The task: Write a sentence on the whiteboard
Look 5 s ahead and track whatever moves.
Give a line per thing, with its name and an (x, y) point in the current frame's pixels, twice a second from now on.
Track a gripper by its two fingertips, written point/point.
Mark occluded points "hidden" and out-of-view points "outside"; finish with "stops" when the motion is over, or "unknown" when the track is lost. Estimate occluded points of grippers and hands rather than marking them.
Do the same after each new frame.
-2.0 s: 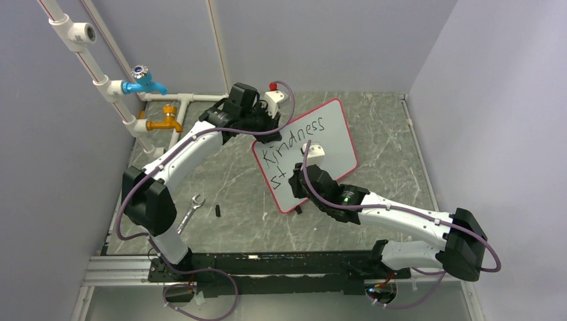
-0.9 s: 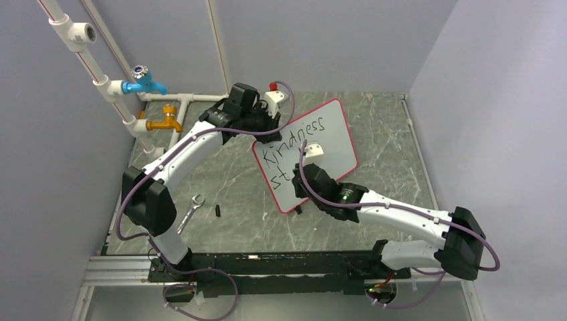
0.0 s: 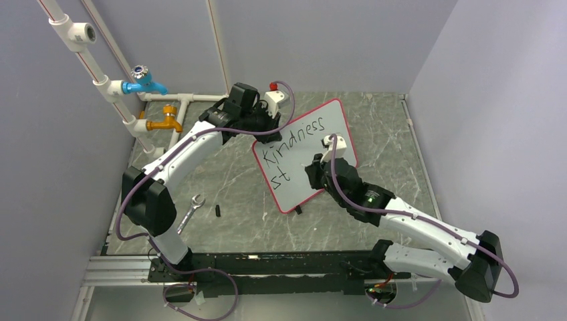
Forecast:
marker pen: (315, 160) (315, 162) (311, 166) (308, 164) (304, 165) (304, 167) (305, 170) (304, 167) (302, 162) (307, 168) (309, 166)
robot's right gripper: (307, 167)/(309, 167) (308, 167)/(309, 167) (305, 171)/(307, 171) (302, 170)/(303, 169) (298, 172)/(300, 171) (293, 175)/(295, 174) (296, 181)/(298, 180) (301, 175)/(302, 174) (298, 170)/(300, 169) (301, 176)/(303, 176) (307, 174)/(309, 173)

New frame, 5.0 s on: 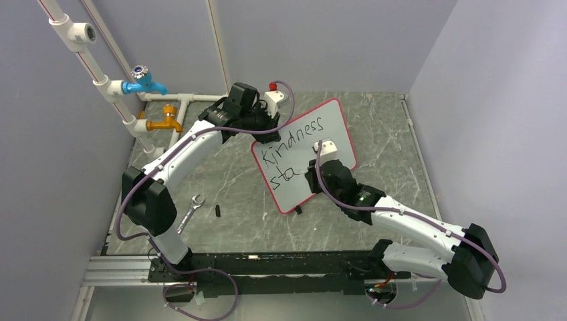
marker pen: (309, 166) (306, 160) (306, 161) (310, 165) (310, 166) (307, 161) (307, 155) (311, 154) (311, 155) (314, 153) (315, 150)
robot's right gripper: (307, 174)/(309, 173) (303, 167)/(305, 166) (303, 168)/(305, 167) (306, 173)/(307, 172) (306, 175)/(308, 175) (305, 169)/(306, 169) (305, 163)/(306, 162) (308, 161)/(310, 161) (307, 163)/(309, 163) (311, 161)/(313, 161) (310, 158)/(312, 157)

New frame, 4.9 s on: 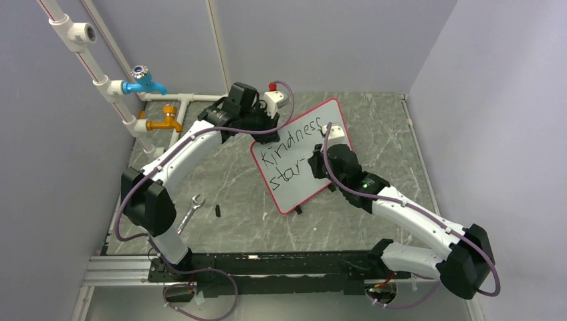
robot's right gripper: (311, 159)/(312, 159) (306, 155)/(308, 154) (310, 163)/(311, 162) (312, 169)/(314, 169) (314, 159)/(316, 159) (322, 154)/(324, 153) (320, 156)/(322, 156) (321, 156)/(322, 155) (317, 154)/(319, 154) (316, 152)/(318, 152) (313, 151)/(314, 150)

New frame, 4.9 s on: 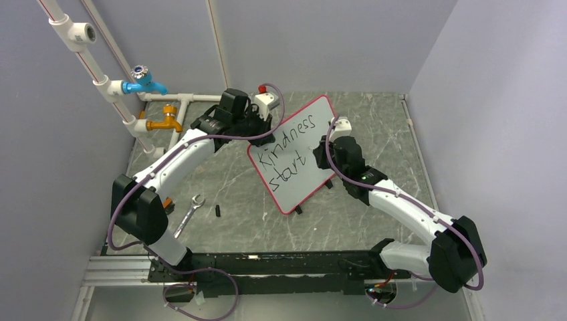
marker pen: (322, 144) (320, 146) (319, 147) (321, 149) (324, 151) (322, 153) (317, 165) (308, 177) (299, 186) stops
robot's right gripper: (314, 151)/(316, 151) (310, 151)/(312, 151) (310, 156)/(312, 156) (313, 157)/(315, 157) (317, 161)/(319, 161) (314, 164)/(316, 163) (311, 169)/(312, 169) (295, 194)/(296, 193) (291, 197)/(292, 196) (292, 200)/(294, 199) (295, 200)/(296, 199)

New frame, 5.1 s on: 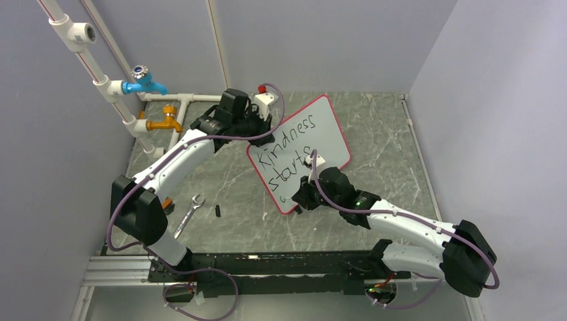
marker pen: (299, 184) (299, 183) (302, 184) (301, 176) (307, 175) (307, 178) (310, 180) (307, 176) (304, 173) (309, 173) (311, 171)
robot's right gripper: (294, 196)/(295, 196) (294, 195)/(295, 194) (298, 197)/(299, 196) (295, 188)/(297, 188) (302, 186)/(303, 185) (302, 189)/(303, 188) (306, 196)/(308, 196) (300, 184)/(302, 183) (298, 184)/(300, 183) (304, 186)/(305, 186) (305, 181)/(307, 181)

